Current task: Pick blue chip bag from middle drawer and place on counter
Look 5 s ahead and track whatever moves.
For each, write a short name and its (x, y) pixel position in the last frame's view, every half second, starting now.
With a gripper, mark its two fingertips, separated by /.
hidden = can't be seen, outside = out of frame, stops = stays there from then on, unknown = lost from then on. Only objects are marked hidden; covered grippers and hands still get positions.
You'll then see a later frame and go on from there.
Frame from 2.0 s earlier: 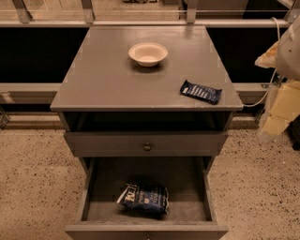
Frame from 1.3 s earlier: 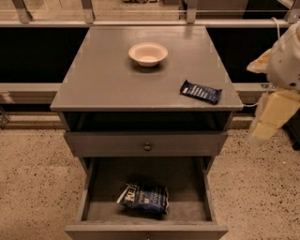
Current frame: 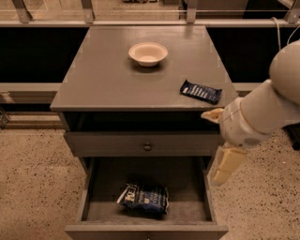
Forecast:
robot gripper: (202, 115)/(214, 184) (185, 137)/(194, 205) (179, 140)/(188, 208) (177, 141)/(185, 207) (174, 148)/(175, 207) (171, 155)/(164, 208) (170, 157)/(161, 209) (168, 161)/(159, 211) (165, 172)/(157, 218) (167, 177)/(157, 222) (166, 183)/(156, 216)

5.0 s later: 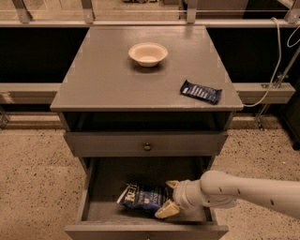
blue chip bag: (144, 198) (144, 198) (144, 198) (144, 198) (144, 198) (144, 198) (142, 198) (139, 198) (135, 190) (133, 183) (135, 177)
robot gripper: (166, 183)/(156, 216) (164, 190)/(159, 208) (166, 188)/(158, 214) (166, 189)/(157, 215) (165, 192)/(157, 213) (163, 194)/(158, 211) (161, 198)/(159, 204) (158, 192)/(157, 195) (154, 178)/(154, 181) (151, 162)/(151, 166) (149, 149)/(150, 153)

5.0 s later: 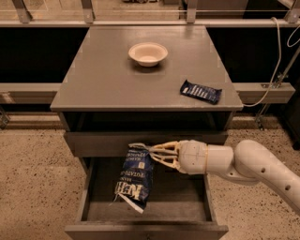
blue chip bag: (135, 177) (137, 167) (136, 153) (134, 138) (132, 123) (126, 102) (119, 81) (110, 79) (104, 81) (101, 82) (100, 81)
robot gripper: (149, 149)/(150, 153) (148, 138)/(149, 142) (145, 123)/(146, 128) (140, 107)/(141, 111) (135, 90)/(137, 95) (124, 68)/(125, 73) (112, 46)/(114, 52) (104, 47)/(107, 52) (101, 50)/(103, 55) (97, 52)/(99, 57) (98, 51)/(99, 56)

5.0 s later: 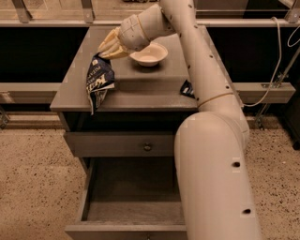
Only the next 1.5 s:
robot gripper: (98, 51)/(99, 56) (105, 49)/(106, 55) (104, 39)/(112, 65) (103, 30)/(118, 76)

